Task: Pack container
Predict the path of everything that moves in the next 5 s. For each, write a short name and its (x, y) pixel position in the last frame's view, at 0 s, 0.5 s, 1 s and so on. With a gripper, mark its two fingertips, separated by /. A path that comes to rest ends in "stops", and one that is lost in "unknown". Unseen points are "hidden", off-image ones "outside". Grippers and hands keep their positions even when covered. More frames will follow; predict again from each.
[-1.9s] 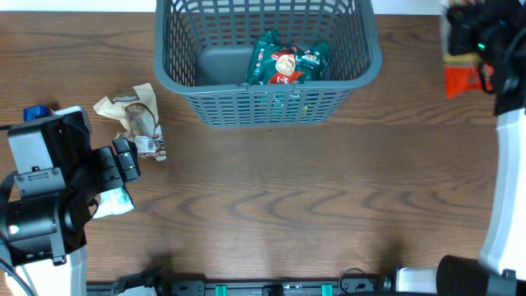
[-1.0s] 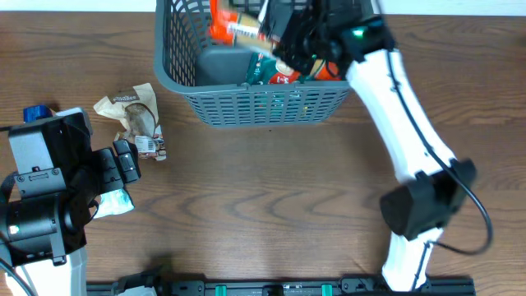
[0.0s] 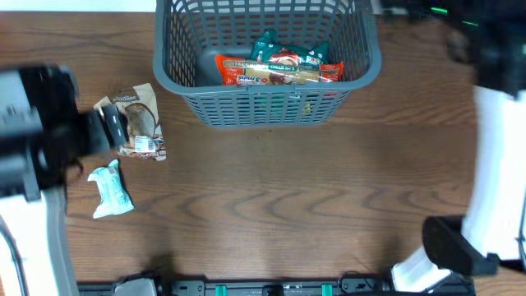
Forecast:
beige and brown pouch: (136, 122) (136, 122) (136, 122) (136, 122) (136, 124) (164, 104) (212, 68) (260, 31) (258, 45) (251, 53) (250, 54)
left gripper: (120, 107)/(74, 95) (132, 99)/(88, 92) (145, 90)/(103, 89) (153, 110)/(110, 107) (147, 117)/(118, 116) (168, 98)/(149, 95) (211, 64)/(194, 56) (255, 31)/(240, 18) (232, 60)/(210, 37) (178, 84)/(145, 51) (116, 128)/(71, 116)
right gripper: (385, 12)/(427, 0) (392, 62)/(434, 64) (400, 113)/(440, 127) (398, 119)/(440, 132) (398, 120)/(441, 132) (397, 121)/(441, 132) (396, 122)/(441, 134) stops

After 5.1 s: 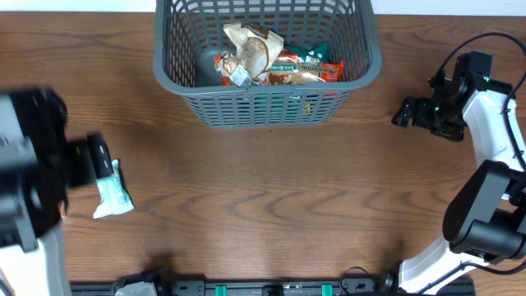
small light teal packet: (111, 190) (111, 190) (111, 190) (115, 190) (118, 190) hidden hidden hidden hidden (225, 54) (225, 62)
left gripper: (104, 138)/(56, 132) (123, 168)/(80, 172) (130, 164)/(89, 175) (129, 169)/(100, 176) (141, 152)/(125, 153) (182, 100)/(166, 94) (222, 47)/(207, 36) (213, 42)/(196, 21) (192, 47)/(171, 15) (114, 56)/(78, 35) (28, 76)/(0, 81)

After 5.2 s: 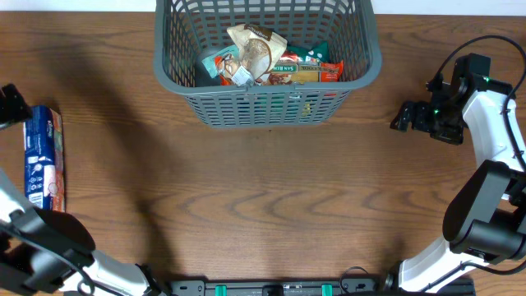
long blue tissue pack: (44, 162) (44, 162) (44, 162) (44, 162) (48, 161) (62, 139) (124, 63) (219, 8) (292, 31) (292, 62) (292, 62)
left gripper: (13, 86)/(0, 97) (28, 102)/(0, 113) (58, 131)/(18, 138) (71, 144)/(25, 148) (65, 145)/(28, 149) (79, 123)/(43, 127) (147, 61)/(114, 52) (239, 22)/(215, 2) (294, 44)/(284, 13) (273, 53)/(257, 25) (174, 16)/(136, 0)
right gripper: (392, 127)/(440, 138) (392, 127)/(440, 138) (391, 130)/(439, 140) (391, 131)/(439, 141) (391, 132)/(439, 142) (393, 133)/(441, 142) (394, 134)/(441, 143) (394, 135)/(441, 144) (394, 135)/(442, 144) (403, 114)/(450, 123) (444, 33)/(491, 37)

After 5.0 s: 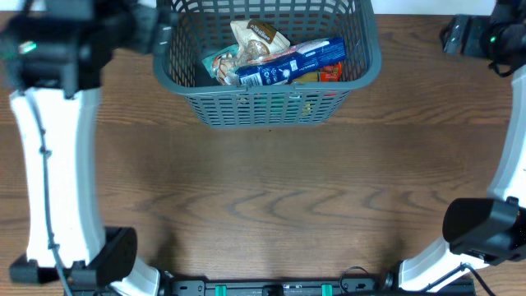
left gripper: (174, 16)/(136, 0) (173, 69)/(128, 56) (171, 122)/(121, 112) (170, 164)/(115, 156) (170, 164)/(115, 157) (170, 164)/(115, 157) (170, 164)/(115, 157) (170, 164)/(115, 157) (170, 164)/(115, 157) (169, 163)/(113, 159) (167, 160)/(110, 163)
right gripper: (444, 33)/(491, 37) (424, 80)/(474, 82) (404, 127)/(457, 127) (387, 166)/(443, 164) (385, 176)/(441, 173) (386, 187)/(449, 182) (377, 174)/(441, 171) (368, 163)/(427, 163) stops

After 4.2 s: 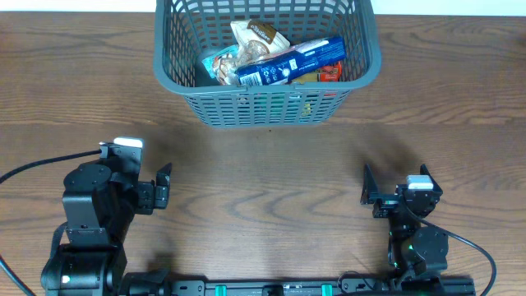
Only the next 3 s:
left gripper: (170, 164)/(115, 157) (168, 162)/(112, 161) (167, 159)/(109, 164) (168, 158)/(109, 167) (179, 163)/(122, 165) (192, 168)/(135, 162) (194, 169)/(137, 161)

